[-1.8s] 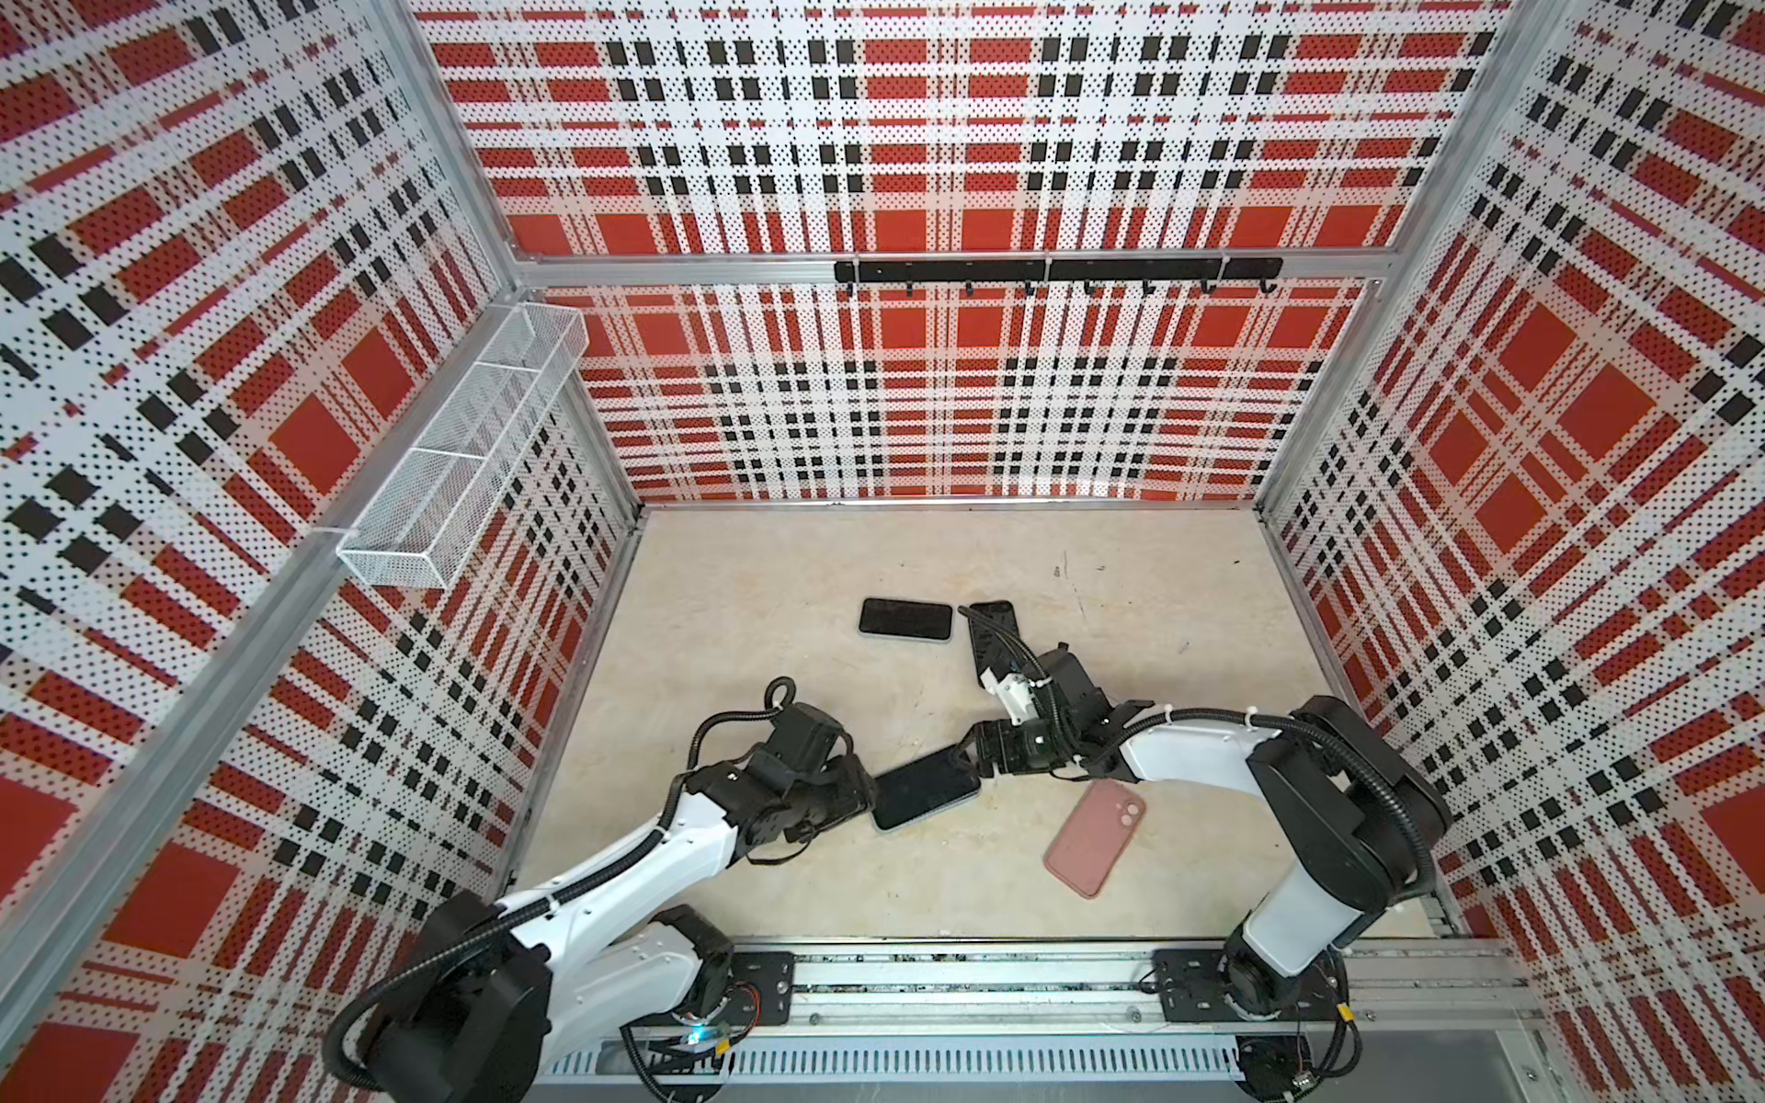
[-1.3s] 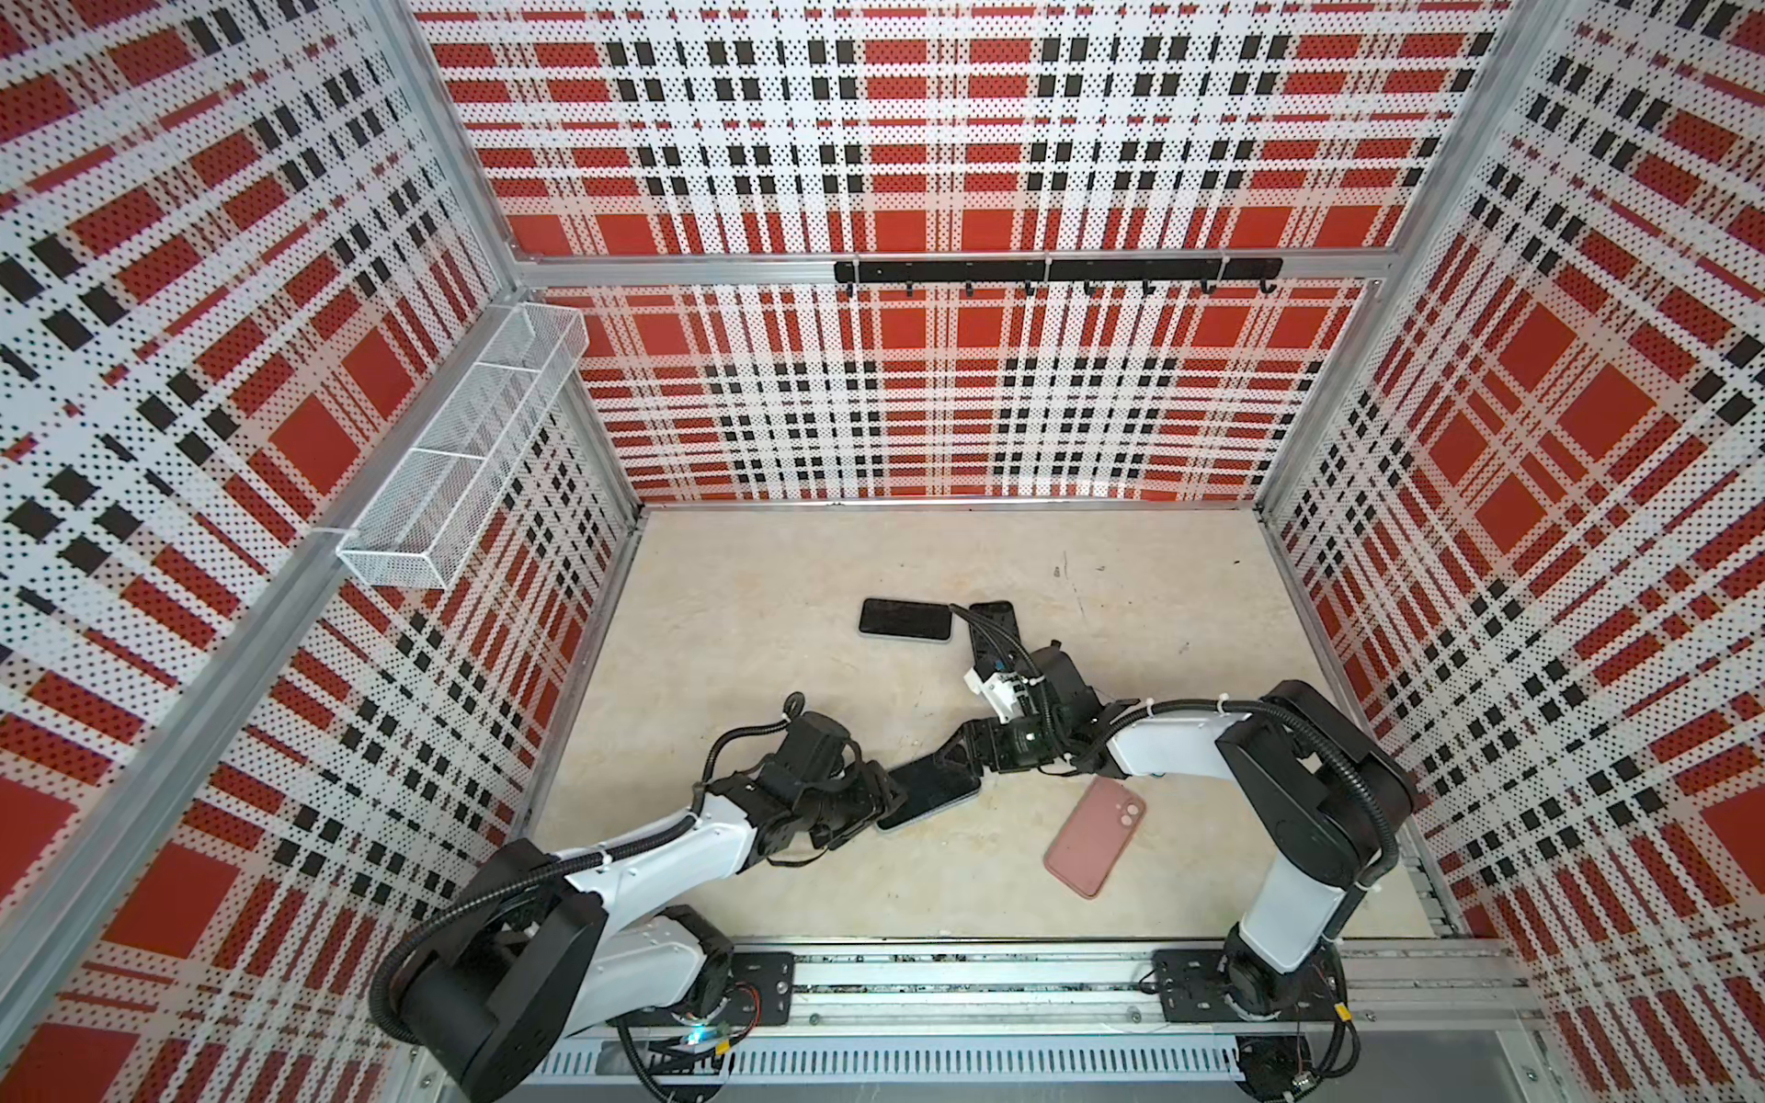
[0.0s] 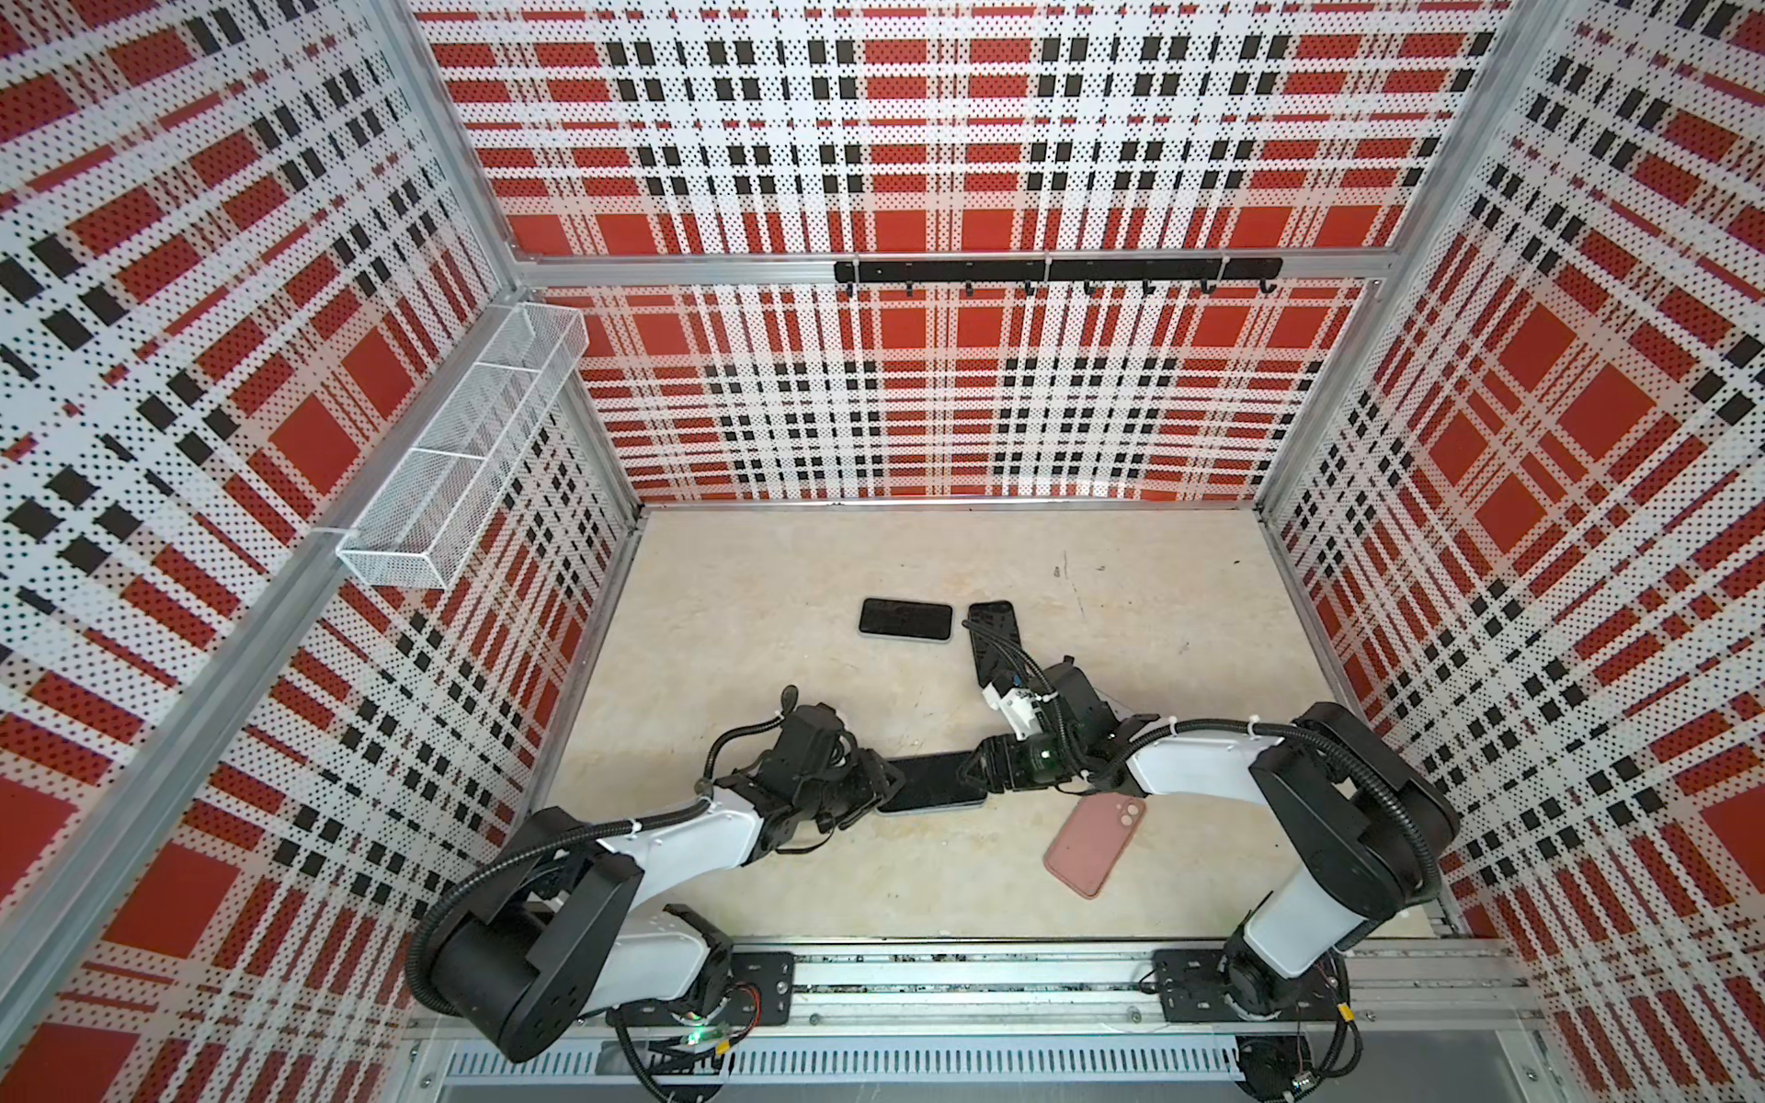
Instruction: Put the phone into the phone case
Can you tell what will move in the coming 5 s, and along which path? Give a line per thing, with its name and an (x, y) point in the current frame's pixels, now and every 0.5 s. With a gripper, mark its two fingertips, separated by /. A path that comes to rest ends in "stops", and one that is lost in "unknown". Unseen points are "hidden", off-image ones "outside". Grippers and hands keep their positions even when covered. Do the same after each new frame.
black phone: (932, 780) (928, 778) (923, 776) (923, 773) (948, 788) (960, 757) (968, 715) (973, 680) (971, 677) stops
robot's left gripper: (879, 794)/(902, 779) (880, 791)/(901, 777) (879, 786)/(901, 771) (882, 783)/(900, 770) (928, 754)/(932, 752) (927, 753)/(931, 750) (929, 670)/(933, 668) (946, 642)/(948, 640) (948, 641)/(950, 640) (939, 627)/(941, 625) (941, 626)/(943, 625)
robot's right gripper: (961, 776)/(986, 774) (964, 779)/(980, 777) (968, 766)/(971, 765) (968, 754)/(968, 754) (959, 762)/(959, 762) (985, 756)/(995, 755) (1048, 693)/(1069, 690) (1034, 714)/(1038, 708) (1024, 701)/(1023, 697) (1025, 687)/(1023, 687) (1024, 684)/(1022, 684)

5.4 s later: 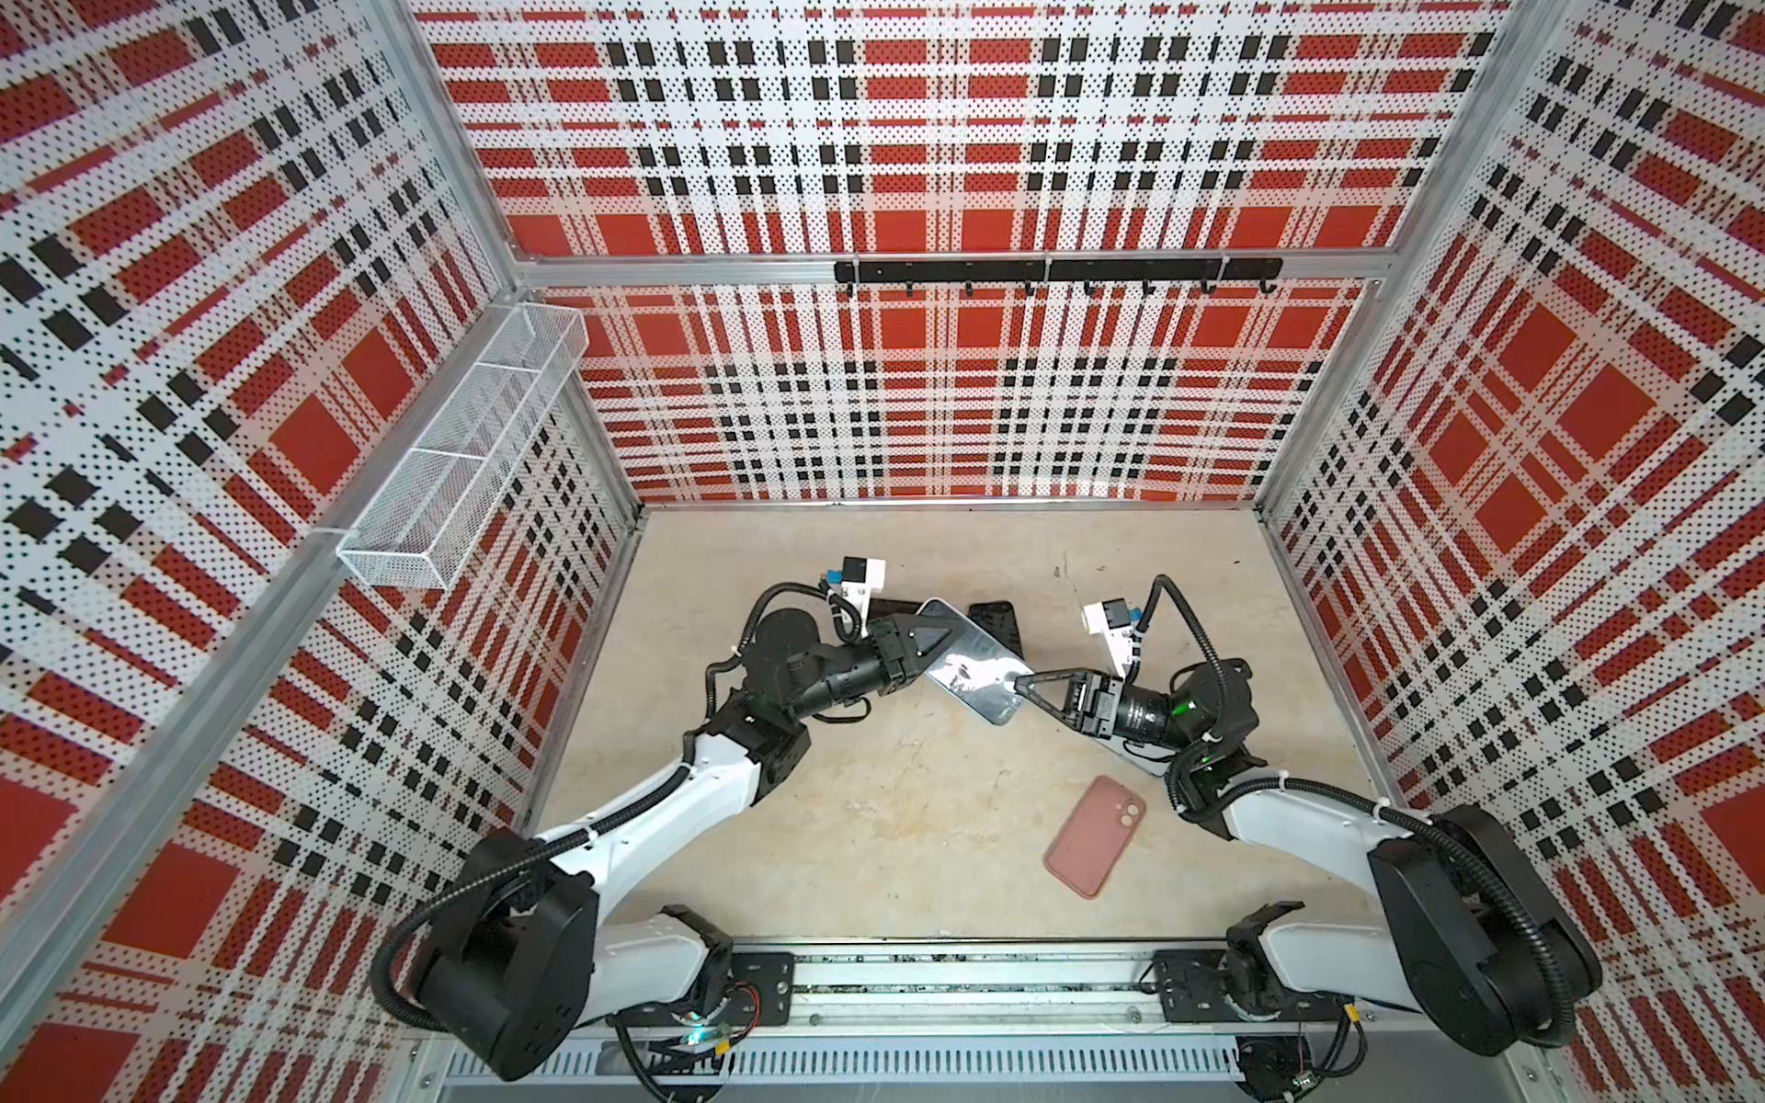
black phone: (968, 659) (952, 645) (957, 654) (960, 667) (957, 661) (954, 651) (960, 648) (954, 645) (951, 661) (949, 677) (946, 692)
robot's right gripper: (1018, 681)/(1017, 681) (990, 682)/(989, 682) (989, 698)/(988, 696) (993, 714)/(992, 710) (990, 712)/(989, 711) (977, 724)/(979, 719) (956, 707)/(955, 705) (949, 703)/(948, 703) (966, 711)/(971, 702) (966, 734)/(973, 718) (960, 723)/(962, 720)

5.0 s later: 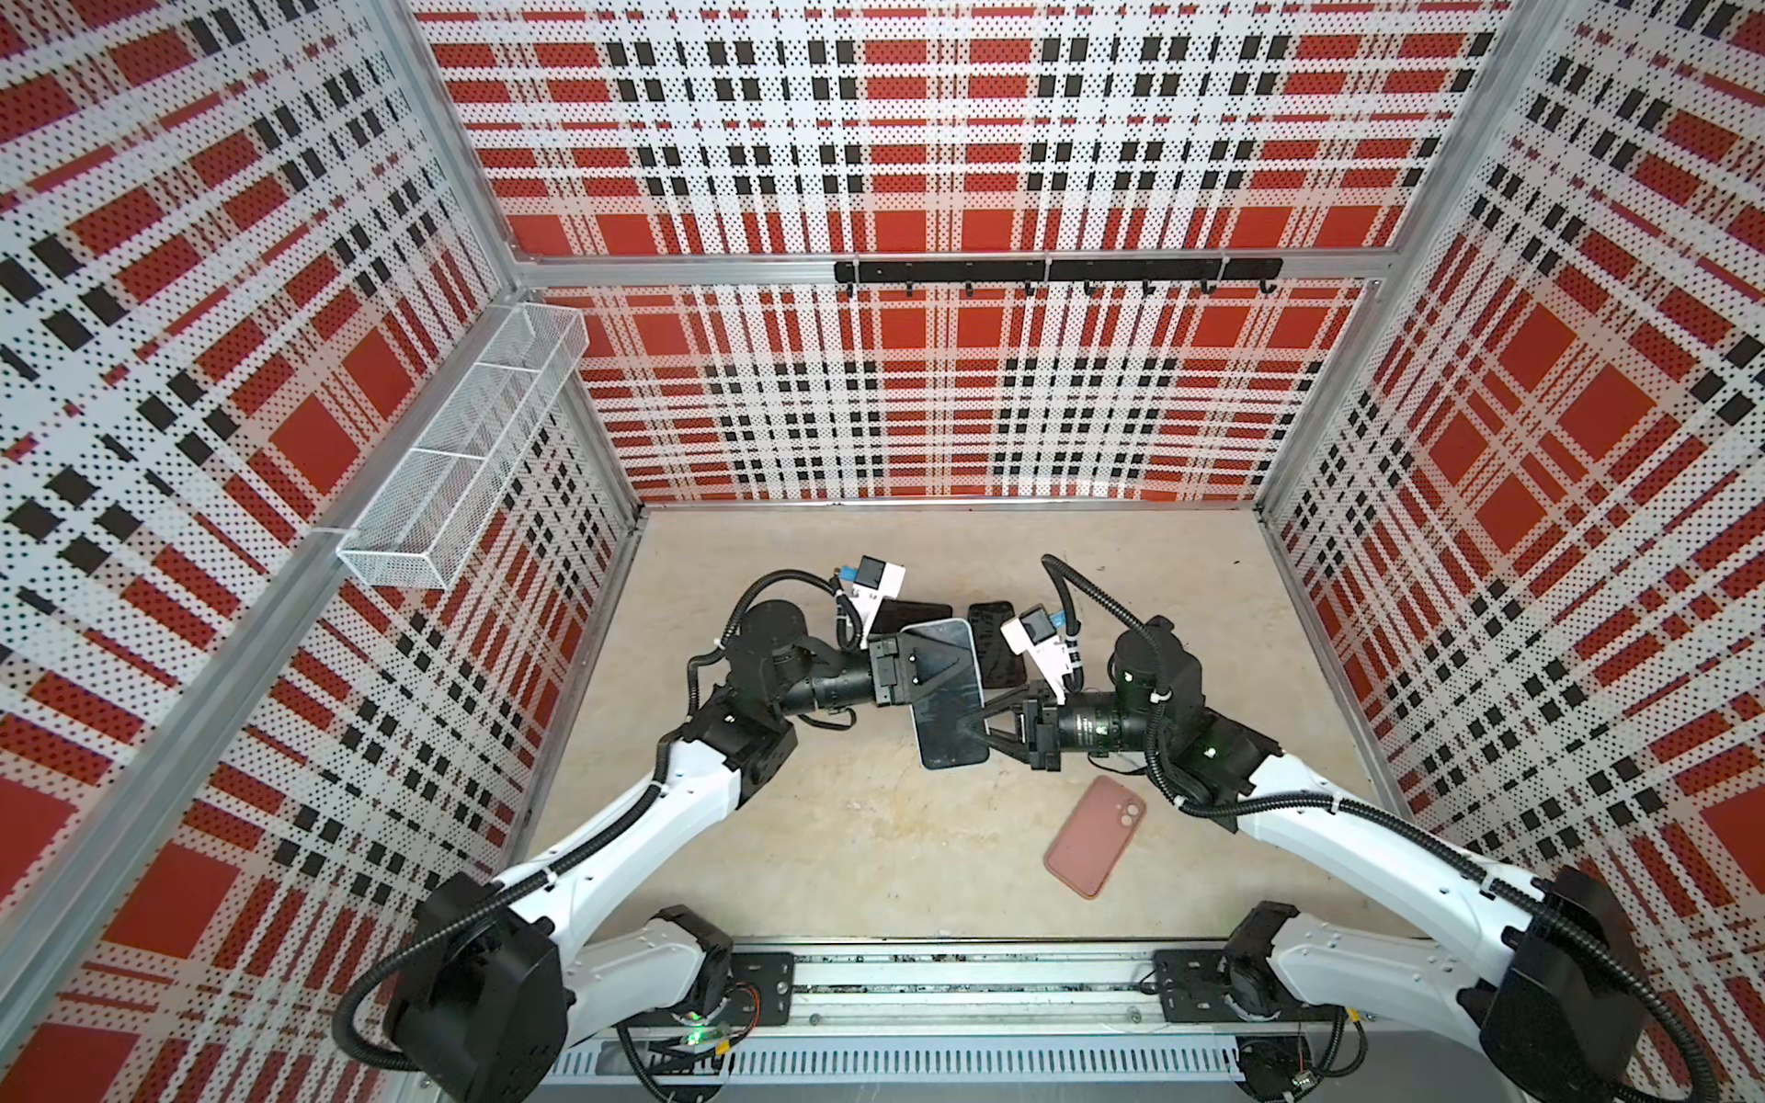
robot's left gripper: (962, 654)/(967, 653) (816, 639)/(849, 630) (760, 682)/(808, 664) (765, 697)/(811, 674) (772, 702)/(816, 676) (754, 683)/(810, 663) (806, 702)/(865, 707) (908, 701)/(973, 718) (903, 713)/(962, 716) (887, 713)/(944, 713) (882, 709)/(938, 707)
robot's right gripper: (960, 723)/(962, 720) (943, 726)/(946, 725) (901, 706)/(905, 707) (922, 700)/(925, 703) (920, 698)/(938, 708) (947, 665)/(977, 669) (1072, 687)/(1123, 689) (1113, 716)/(1175, 736) (1089, 710)/(1152, 702) (1100, 746)/(1155, 720) (1095, 737)/(1144, 712)

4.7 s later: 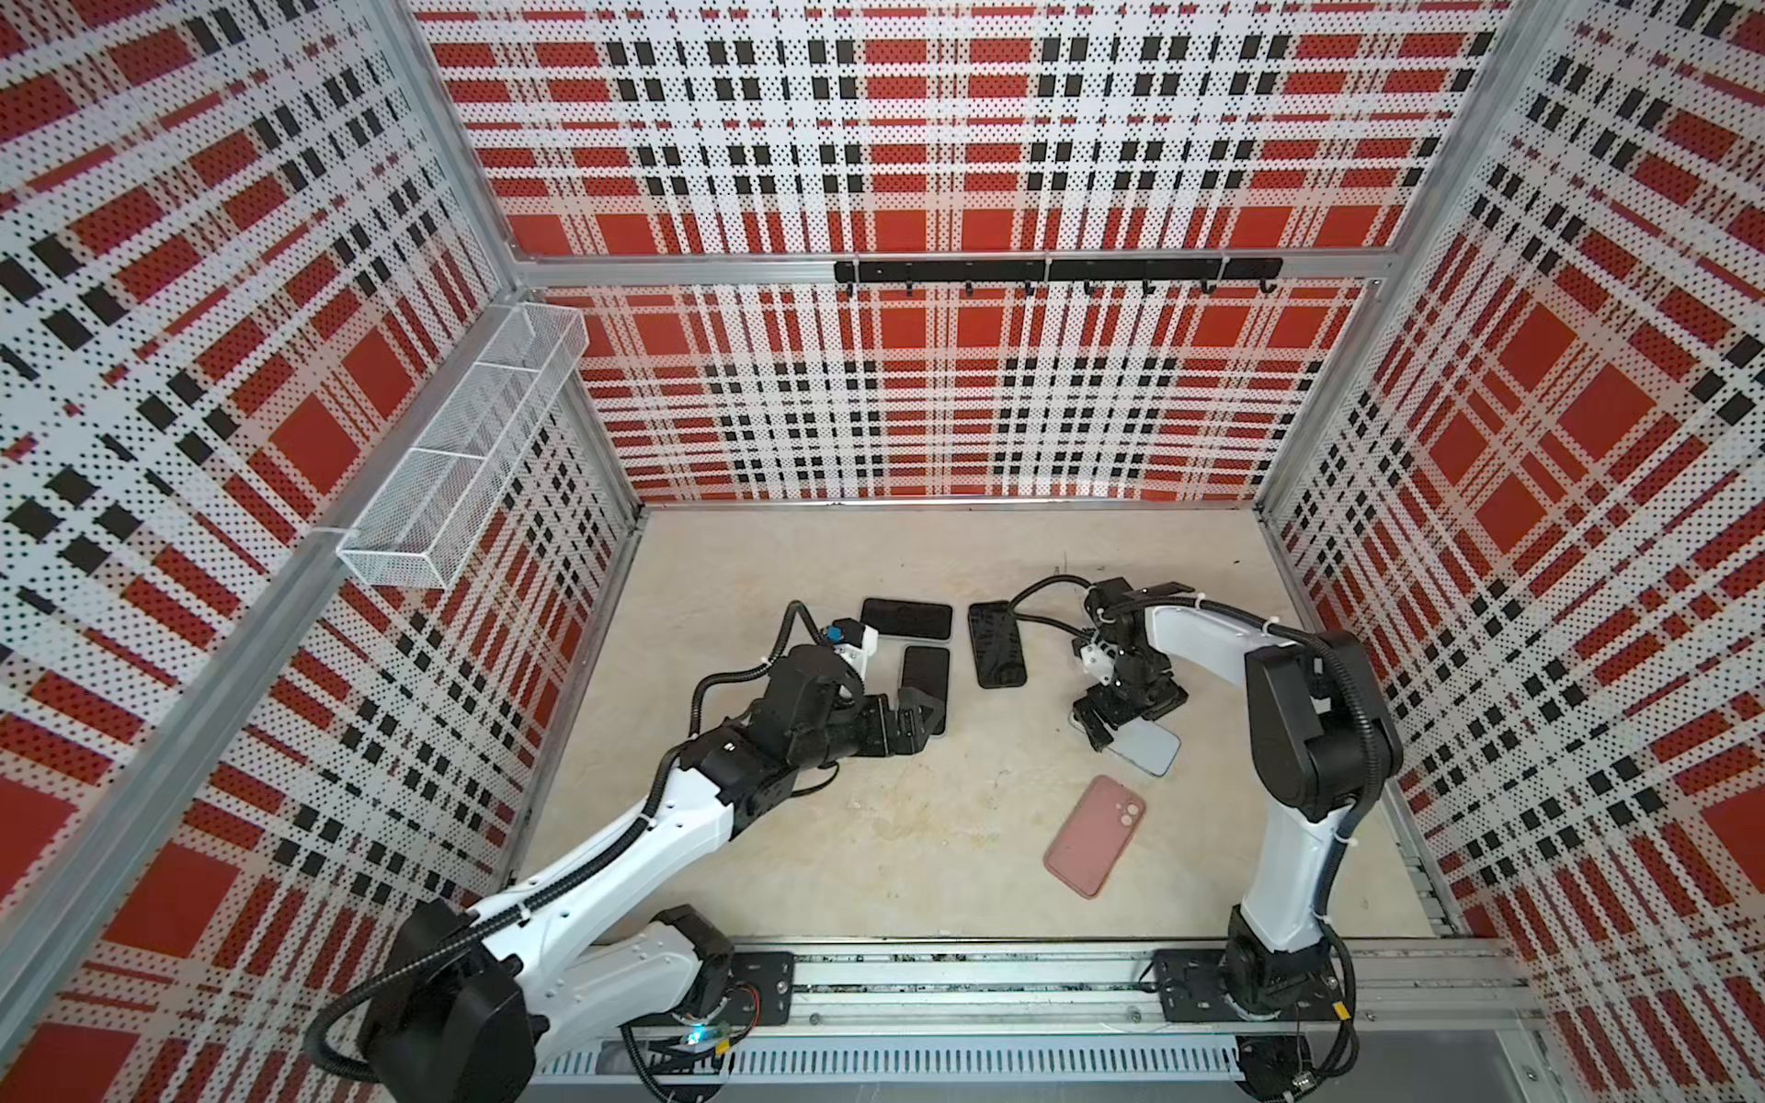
light blue phone with black screen: (1125, 736) (1128, 733) (1120, 728) (1081, 701) (1064, 692) (1062, 689) (1059, 687) (1054, 667) (1023, 655) (993, 642) (1002, 654)
robot's left gripper: (883, 710)/(940, 708) (881, 709)/(937, 706) (881, 707)/(937, 702) (933, 717)/(989, 720) (998, 764)/(1047, 764) (1040, 730)/(1077, 727) (1058, 717)/(1064, 717) (1040, 700)/(1044, 701) (939, 623)/(944, 627) (939, 651)/(941, 656) (964, 671)/(965, 676)
robot's right gripper: (1098, 747)/(1150, 718) (1098, 734)/(1139, 716) (1090, 719)/(1132, 713) (1053, 683)/(1089, 694) (1042, 675)/(1074, 689) (1042, 674)/(1073, 690) (1041, 671)/(1070, 687) (1074, 635)/(1111, 656) (1132, 577)/(1162, 597) (1093, 626)/(1102, 659) (1059, 647)/(1061, 675)

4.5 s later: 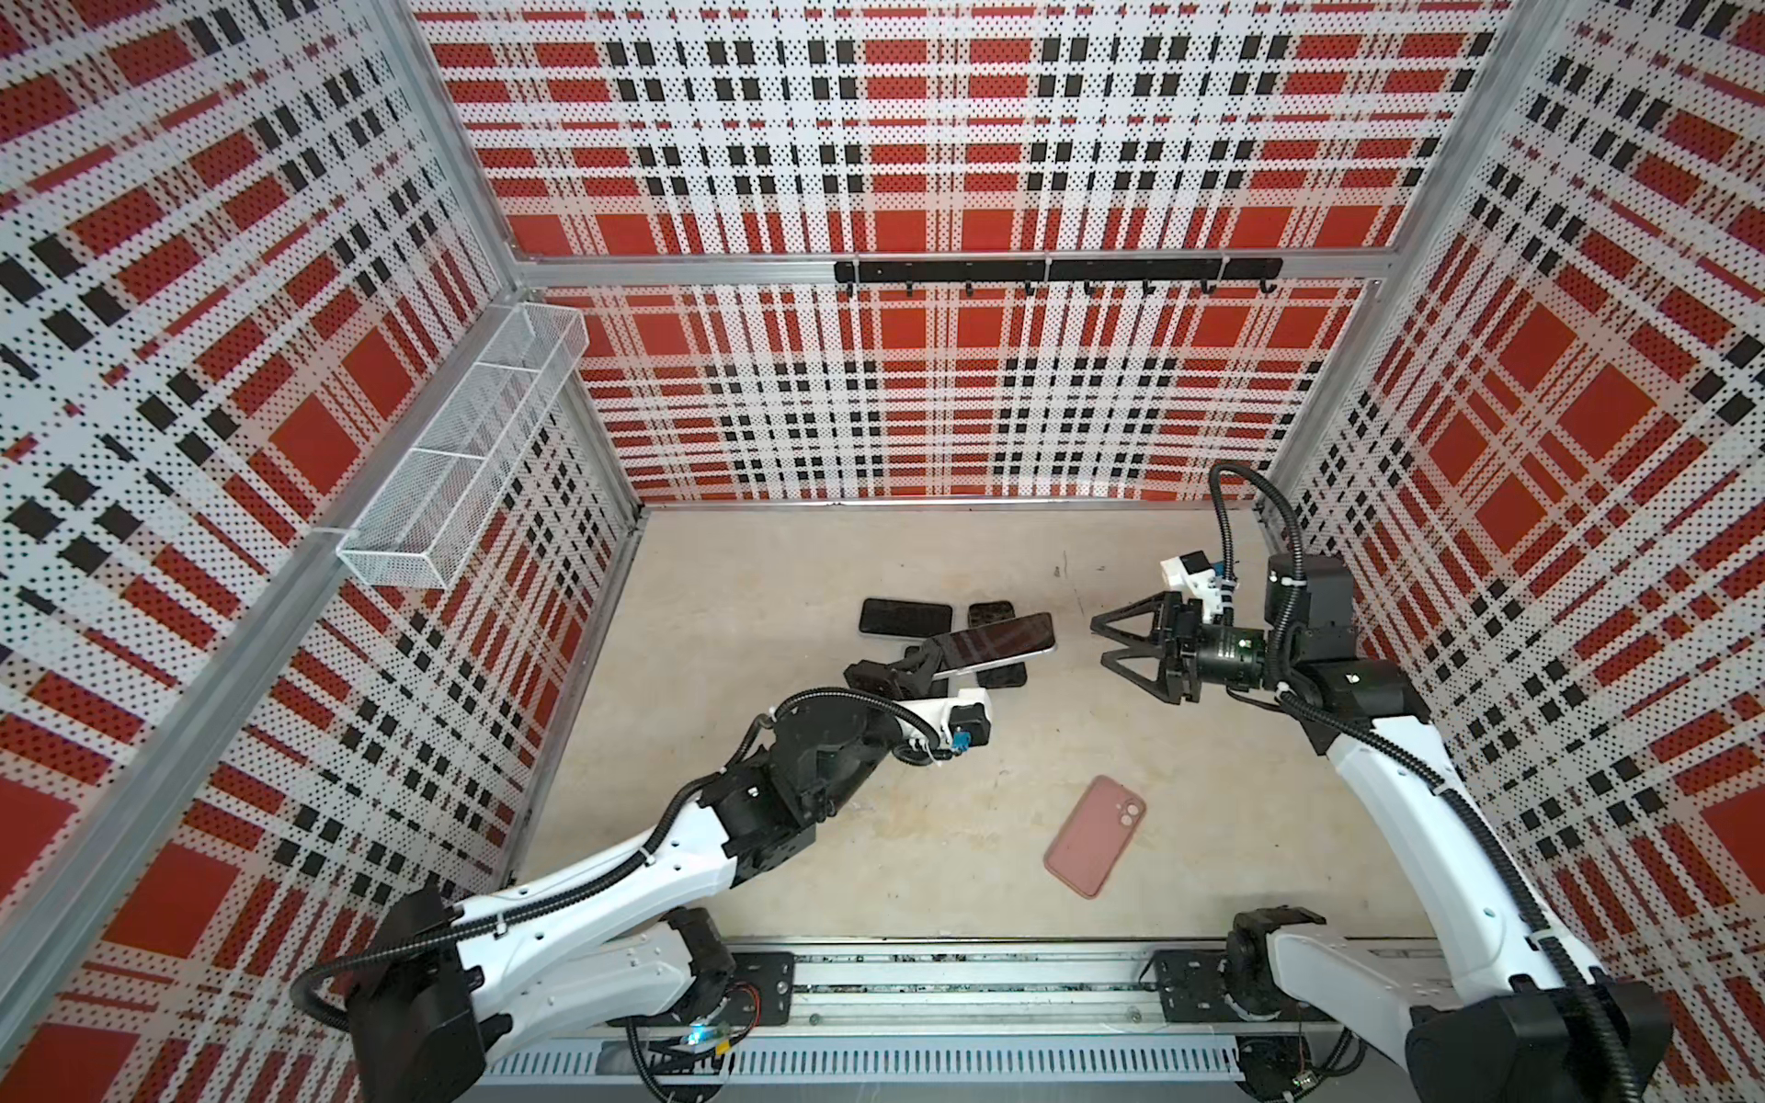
light blue phone with black screen: (993, 642) (1002, 654) (1011, 666) (1031, 664) (1096, 603) (1177, 626) (1209, 684) (1209, 696) (1184, 700) (1160, 704) (1122, 717)
pink phone case: (1095, 836) (1095, 836) (1095, 836) (1095, 836) (1095, 836) (1095, 836) (1095, 836) (1083, 832) (1025, 813) (967, 794) (940, 805)
robot's left gripper: (939, 651)/(941, 656) (964, 671)/(965, 676) (968, 671)/(969, 676) (968, 640)/(976, 685) (891, 620)/(942, 690) (906, 660)/(971, 677) (1000, 872)/(1057, 843) (1056, 901)/(1089, 869) (1060, 870)/(1062, 868) (927, 762)/(927, 762) (875, 806)/(875, 806)
robot's right gripper: (1093, 626)/(1102, 659) (1059, 647)/(1061, 675) (1049, 666)/(1049, 677) (1048, 666)/(1048, 670) (1111, 582)/(1112, 585) (1198, 613)/(1202, 615) (1219, 681)/(1223, 682) (1217, 691)/(1222, 692) (1216, 695)/(1220, 696) (1195, 698)/(1199, 699) (1140, 711)/(1143, 711)

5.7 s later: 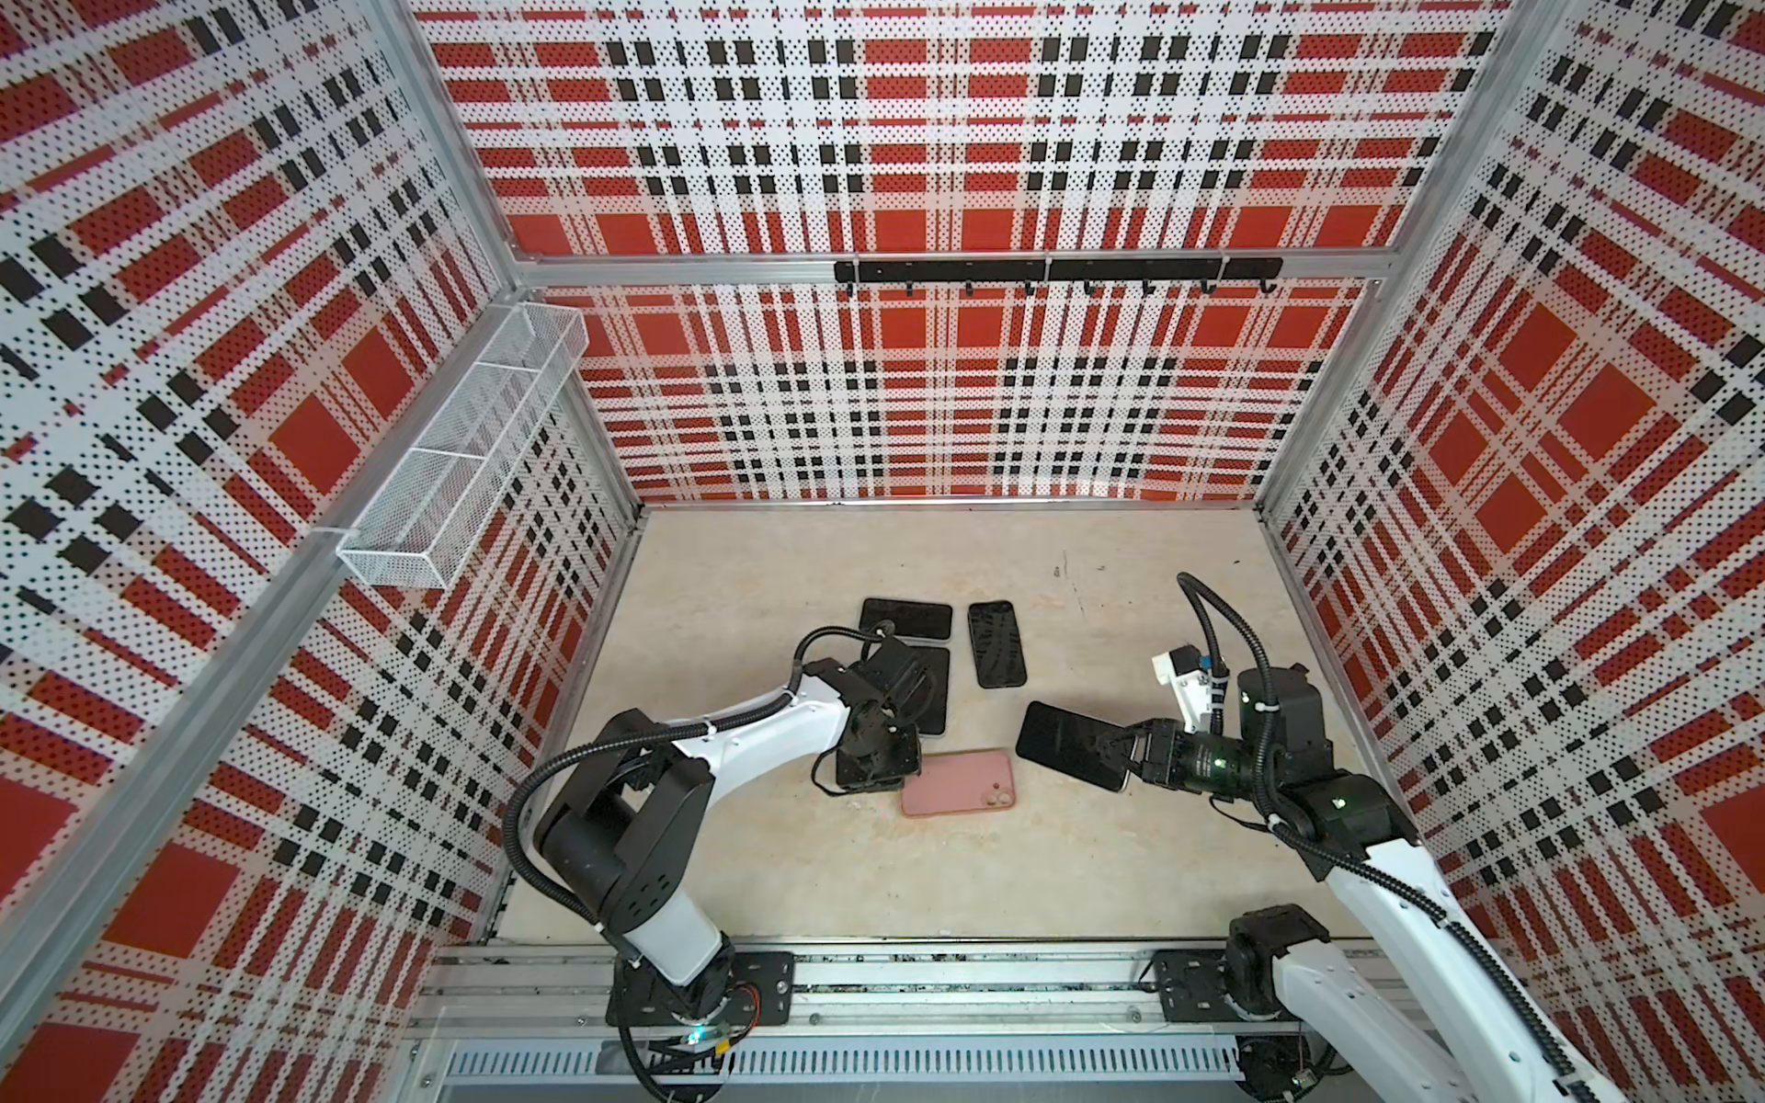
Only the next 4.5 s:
light blue phone with black screen: (1073, 745) (1027, 760) (987, 773) (973, 777) (960, 780) (956, 783) (954, 783) (964, 782) (974, 781) (985, 780)
robot's left gripper: (899, 786)/(902, 785) (861, 737)/(895, 723) (830, 803)/(879, 767) (850, 806)/(894, 767) (883, 804)/(927, 767) (898, 796)/(942, 759) stops
robot's right gripper: (1097, 741)/(1100, 742) (1049, 755)/(1051, 755) (1001, 756)/(1004, 757) (985, 761)/(987, 762) (979, 770)/(981, 771) (977, 775)/(979, 777) (975, 775)/(977, 776) (971, 771)/(976, 774) (993, 764)/(1018, 765) (1018, 741)/(1050, 738)

